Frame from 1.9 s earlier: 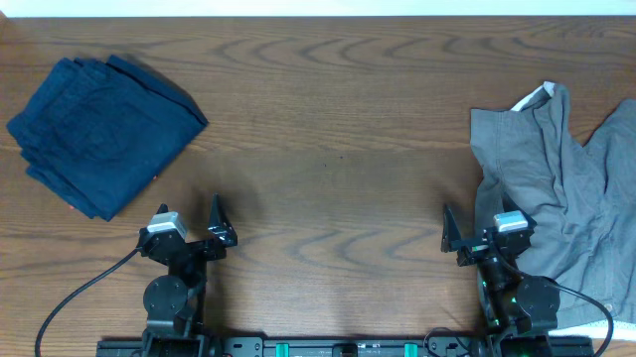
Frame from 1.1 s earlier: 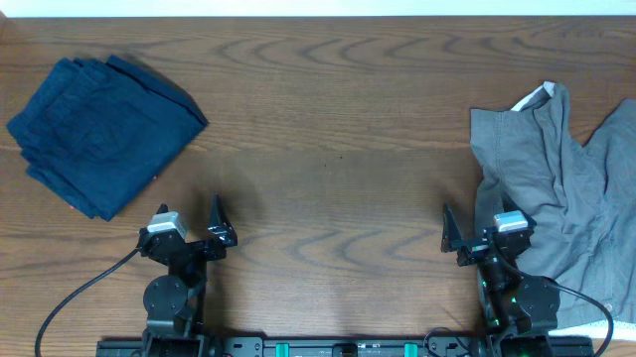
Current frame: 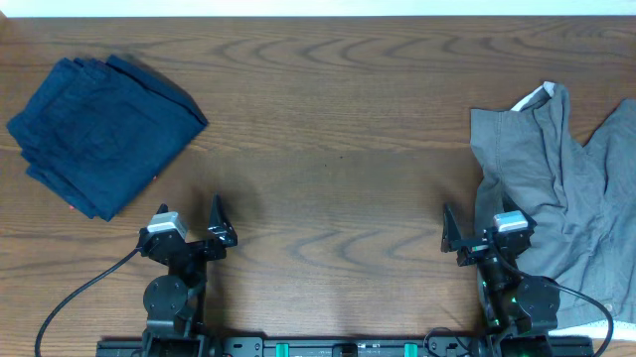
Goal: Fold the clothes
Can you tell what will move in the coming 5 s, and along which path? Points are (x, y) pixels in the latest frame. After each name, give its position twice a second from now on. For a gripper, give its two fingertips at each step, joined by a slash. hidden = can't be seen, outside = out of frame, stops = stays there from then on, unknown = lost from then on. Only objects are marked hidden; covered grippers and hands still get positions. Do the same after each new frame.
robot's left gripper: (167, 205)/(217, 197) (167, 205)/(217, 197) (167, 205)/(217, 197) (167, 205)/(217, 197) (167, 205)/(217, 197) (167, 205)/(217, 197) (167, 205)/(217, 197) (174, 206)/(223, 200) (165, 187)/(218, 179) (171, 188)/(224, 178) (171, 187)/(224, 178)
robot's right gripper: (445, 205)/(499, 194) (445, 205)/(499, 194) (445, 205)/(499, 194) (445, 205)/(499, 194) (445, 205)/(499, 194) (445, 205)/(499, 194) (445, 205)/(499, 194) (450, 203)/(504, 195) (460, 187)/(516, 184) (467, 170)/(508, 170) (495, 174)/(495, 174)

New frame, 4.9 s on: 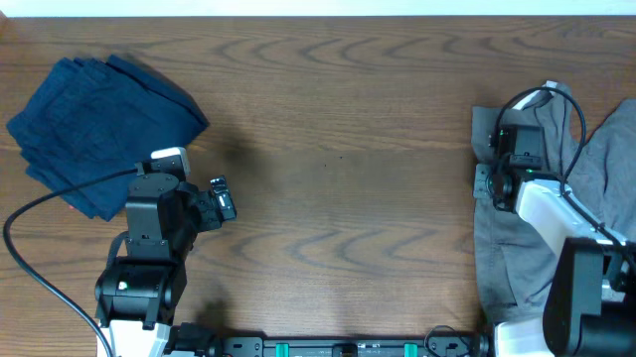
grey shorts: (561, 210) (548, 181) (544, 169) (544, 169) (544, 169) (544, 169) (542, 168) (510, 165) (501, 166) stops
robot's left gripper: (171, 188)/(224, 178) (169, 175)/(222, 166) (170, 175)/(223, 165) (225, 170)/(269, 165) (312, 211)/(352, 214) (282, 199)/(324, 197) (249, 190)/(292, 181) (249, 191)/(292, 182) (262, 169)/(305, 163) (331, 170)/(369, 176) (364, 190)/(384, 195)
robot's right gripper: (491, 180)/(499, 181) (501, 81)/(508, 84) (468, 127)/(510, 142) (480, 196)/(530, 211) (476, 202)/(525, 219) (455, 218)/(479, 223) (435, 217)/(451, 219) (372, 195)/(388, 193) (403, 167)/(450, 166) (453, 169)/(506, 178) (454, 173)/(506, 182)

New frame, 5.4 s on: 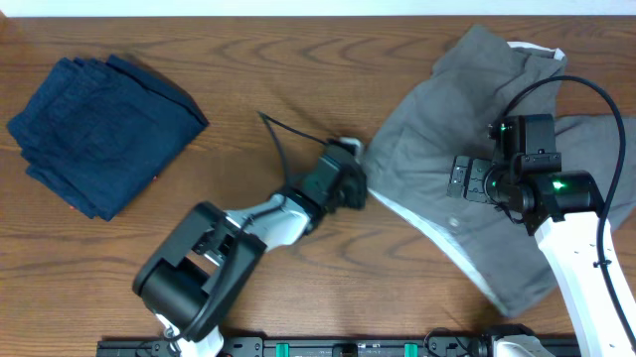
grey shorts: (497, 166) (378, 137) (368, 137) (366, 136) (366, 136) (365, 137) (365, 139) (358, 149) (350, 158) (352, 157) (390, 171)
robot's left gripper: (362, 176)/(363, 176) (258, 78)/(268, 75) (252, 174)/(284, 151) (247, 230)/(283, 202) (267, 256)/(301, 223) (292, 257)/(314, 235) (298, 248)/(300, 247) (282, 254)/(283, 253) (275, 264)/(276, 264) (277, 250)/(279, 250) (282, 251)/(283, 250)
robot's right gripper: (454, 175)/(507, 184) (455, 175)/(508, 184) (480, 177)/(531, 198) (496, 188)/(545, 215) (484, 194)/(528, 223) (483, 194)/(527, 223) (483, 203)/(527, 233) (462, 234)/(502, 264) (481, 231)/(487, 236) (505, 229)/(505, 229) (561, 187)/(561, 187)

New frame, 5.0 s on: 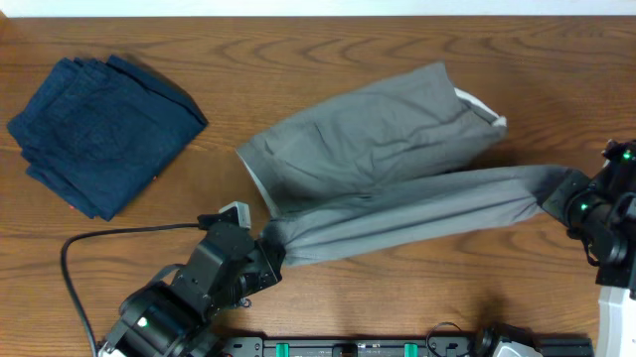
grey shorts: (390, 171) (386, 157) (379, 154) (375, 154) (374, 155) (395, 166) (409, 174) stops
robot's left gripper: (282, 251)/(283, 250) (271, 203)/(272, 203) (263, 180)/(264, 179) (244, 170)/(258, 152) (250, 200)/(268, 177) (257, 203)/(279, 179) (267, 196)/(302, 176) (274, 203)/(309, 185) (276, 206)/(310, 188) (276, 206)/(310, 188) (279, 194)/(313, 177)
robot's right gripper: (561, 187)/(561, 187) (528, 111)/(528, 111) (483, 101)/(483, 101) (441, 77)/(457, 81) (460, 134)/(473, 138) (488, 175)/(506, 180) (496, 187)/(520, 195) (466, 161)/(491, 166) (455, 161)/(470, 166) (457, 108)/(465, 113) (448, 103)/(459, 109)

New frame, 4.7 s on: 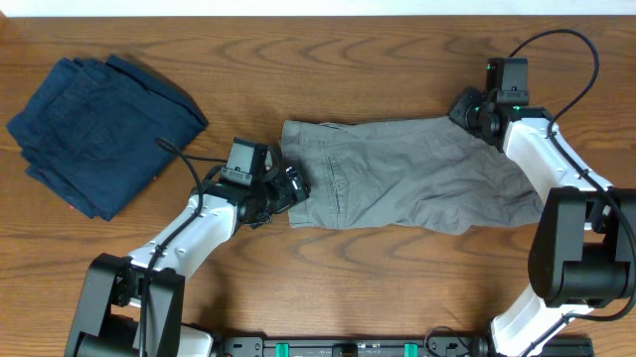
grey shorts: (409, 173) (409, 171) (409, 169) (409, 169) (409, 169) (404, 170) (384, 165) (359, 160) (356, 162) (365, 164) (374, 166)
robot's left gripper: (276, 206)/(310, 188) (279, 196)/(313, 179) (279, 200)/(313, 183) (279, 197)/(314, 180) (281, 187)/(317, 174) (311, 190)/(312, 190) (287, 160)/(287, 160) (288, 146)/(289, 145) (316, 149)/(316, 149) (319, 153)/(320, 153) (347, 153)/(348, 153)
robot's right gripper: (455, 109)/(464, 115) (429, 112)/(439, 115) (390, 116)/(401, 117) (388, 130)/(407, 133) (410, 138)/(438, 143) (419, 161)/(444, 166) (390, 185)/(400, 186) (331, 198)/(340, 198) (312, 203)/(329, 200) (420, 171)/(438, 174) (430, 195)/(445, 197)

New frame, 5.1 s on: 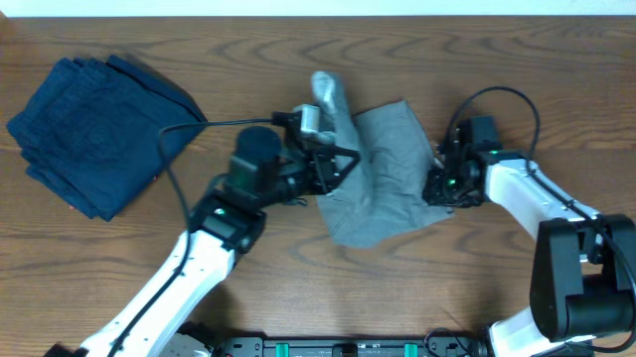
grey shorts: (376, 167) (370, 173) (365, 180) (362, 183) (361, 183) (360, 166) (360, 166) (360, 166) (309, 130) (246, 85) (91, 115)
robot's left gripper: (361, 155)/(362, 155) (383, 165)/(397, 164) (312, 117)/(330, 111) (298, 148)/(318, 141) (296, 178)/(307, 174) (316, 212)/(329, 208) (290, 139)/(330, 144) (298, 135)/(335, 143) (331, 149)/(332, 149) (203, 71)/(204, 71) (32, 126)/(40, 120)
robot's right gripper: (423, 196)/(438, 198) (395, 204)/(414, 206) (433, 164)/(461, 172) (370, 166)/(394, 164) (399, 227)/(426, 227) (416, 156)/(449, 156) (410, 173)/(452, 171) (421, 181)/(470, 180) stops

